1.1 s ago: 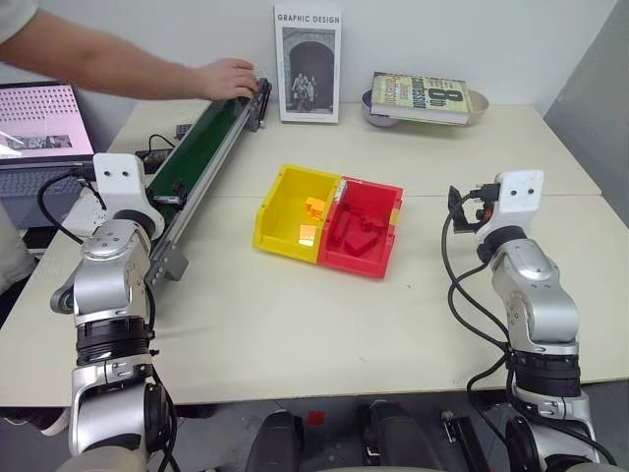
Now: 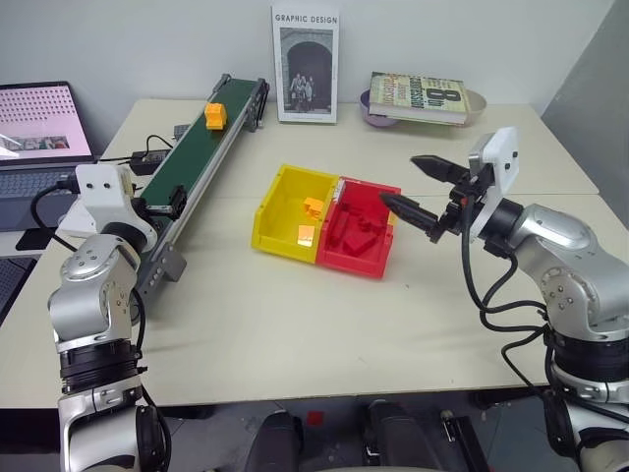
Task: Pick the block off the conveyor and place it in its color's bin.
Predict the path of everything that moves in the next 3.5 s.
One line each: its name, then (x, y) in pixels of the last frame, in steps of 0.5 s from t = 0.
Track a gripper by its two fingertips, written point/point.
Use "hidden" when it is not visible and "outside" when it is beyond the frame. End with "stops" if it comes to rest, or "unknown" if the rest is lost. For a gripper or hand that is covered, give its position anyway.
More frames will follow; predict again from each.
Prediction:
yellow-orange toy block: (215, 116) (202, 137) (186, 160) (164, 187) (151, 197) (179, 194) (310, 196) (290, 206)
left gripper: (180, 187)/(131, 188) (183, 184)/(134, 184) (187, 183)/(139, 182) (180, 189)/(136, 188) (171, 189)/(134, 189) (198, 187)/(168, 185) (330, 195)/(309, 177) (322, 193)/(294, 165)
right gripper: (379, 195)/(411, 158) (353, 216)/(376, 171) (337, 227)/(356, 178) (333, 226)/(351, 174) (330, 222)/(349, 170) (334, 221)/(357, 172) (355, 233)/(388, 187) (357, 231)/(391, 188)

